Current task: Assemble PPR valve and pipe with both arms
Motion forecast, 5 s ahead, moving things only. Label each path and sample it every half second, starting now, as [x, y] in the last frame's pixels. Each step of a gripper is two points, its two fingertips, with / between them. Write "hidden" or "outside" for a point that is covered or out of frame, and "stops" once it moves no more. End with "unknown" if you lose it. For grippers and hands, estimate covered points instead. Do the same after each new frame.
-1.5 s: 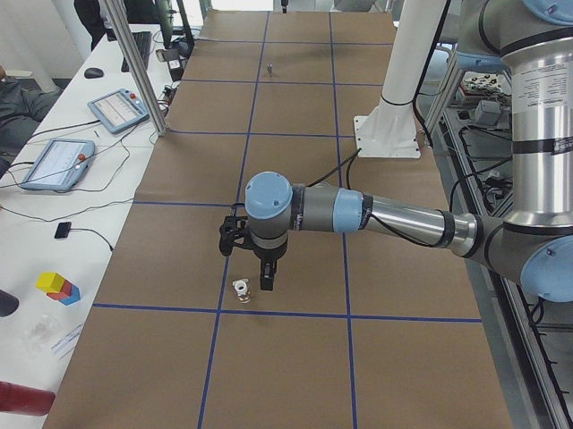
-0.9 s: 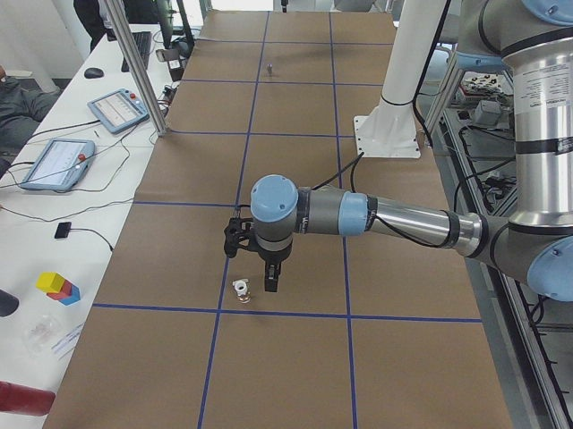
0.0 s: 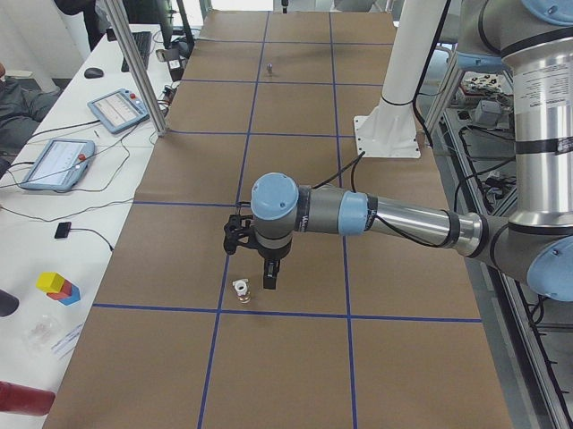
white PPR valve with brass ends: [242, 290] [242, 290] [242, 290] [242, 290] [242, 290] [242, 290] [242, 290] [242, 290] [246, 254] [253, 203] [260, 153]
robot's left gripper: [271, 283]/[276, 250] [260, 287]/[266, 255] [254, 288]/[261, 257] [251, 289]/[258, 260] [241, 298]/[251, 270] [236, 294]/[247, 269] [235, 297]/[246, 273] [238, 296]/[245, 280] [237, 281]/[241, 271] [236, 212]/[239, 203] [258, 150]/[260, 143]

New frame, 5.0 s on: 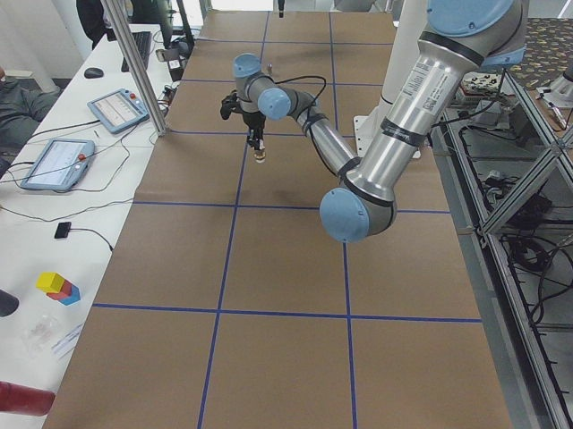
white PPR valve with brass ends: [260, 153] [262, 138] [265, 124] stops
robot's left gripper: [258, 150]/[260, 143] [265, 121]/[267, 115] [264, 117]/[266, 112] [265, 120]/[266, 115] [267, 122]/[268, 117] [267, 122]/[268, 117] [267, 123]/[268, 117] [266, 123]/[269, 115] [263, 111]/[266, 100] [267, 124]/[270, 112] [269, 130]/[273, 118]
robot's right gripper: [282, 18]/[282, 11] [282, 18]/[282, 11] [282, 18]/[282, 11] [282, 18]/[282, 11] [282, 18]/[282, 12] [282, 18]/[282, 12] [282, 18]/[282, 12] [282, 18]/[282, 12] [283, 26]/[282, 19] [276, 51]/[277, 43] [271, 62]/[274, 55]

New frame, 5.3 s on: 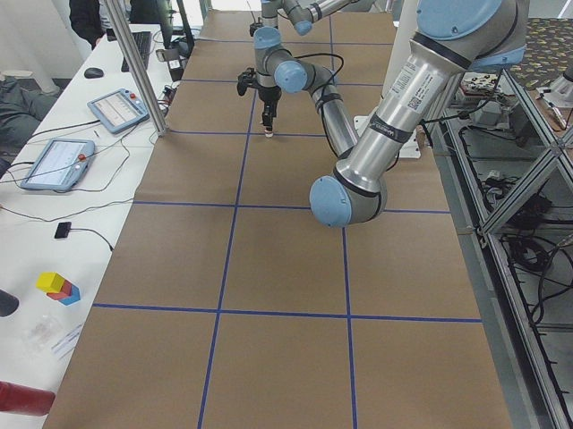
robot's left gripper: [269, 131]/[273, 119] [269, 132]/[273, 119] [269, 131]/[273, 119] [269, 131]/[273, 119] [270, 134]/[274, 121] [269, 153]/[275, 140] [260, 174]/[268, 161] [255, 179]/[263, 166] stops
robot's right gripper: [273, 66]/[275, 58] [270, 71]/[272, 63] [270, 71]/[272, 66] [270, 70]/[271, 68] [262, 70]/[263, 67] [256, 77]/[258, 75] [263, 95]/[266, 92] [269, 106]/[272, 104] [267, 110]/[270, 107] stops

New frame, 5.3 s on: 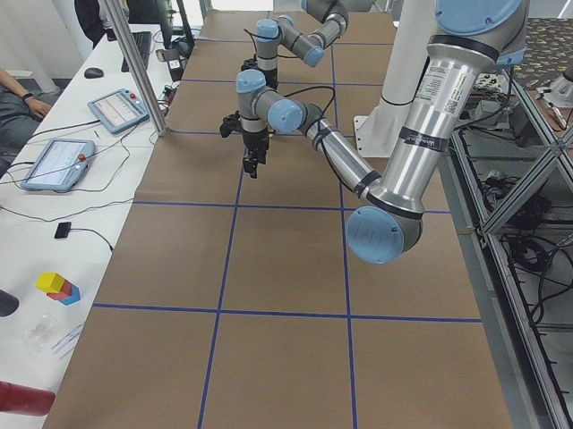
robot's left gripper: [254, 178]/[262, 165] [254, 177]/[262, 164] [255, 176]/[263, 163] [256, 174]/[264, 161] [257, 172]/[266, 159] [258, 170]/[266, 156] [262, 161]/[270, 148] [258, 159]/[267, 143] [249, 174]/[262, 155] [244, 197]/[259, 177] [238, 221]/[255, 199]
robot's right gripper: [267, 111]/[270, 108] [268, 112]/[271, 109] [268, 113]/[271, 110] [268, 113]/[271, 110] [267, 114]/[271, 109] [263, 115]/[270, 107] [256, 108]/[266, 99] [257, 79]/[267, 72] [263, 53]/[269, 47] [275, 33]/[277, 25] [279, 20]/[280, 12]

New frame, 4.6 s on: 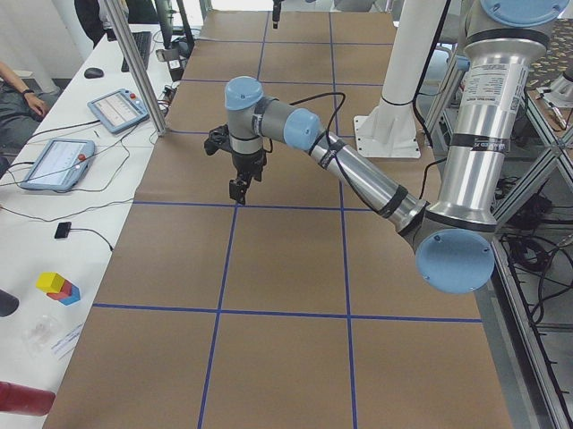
robot's left gripper: [242, 202]/[258, 182] [239, 223]/[256, 200] [245, 231]/[260, 207] [243, 232]/[258, 208] [241, 235]/[255, 211] [240, 242]/[252, 217] [241, 243]/[253, 218] [241, 247]/[254, 221] [243, 271]/[255, 243] [255, 290]/[266, 260] [258, 296]/[269, 266]
robot's right gripper: [276, 30]/[278, 22] [279, 19]/[280, 11] [279, 18]/[280, 10] [279, 18]/[279, 10] [280, 18]/[280, 10] [283, 16]/[282, 8] [285, 13]/[285, 5] [287, 11]/[287, 3] [290, 11]/[290, 3] stops

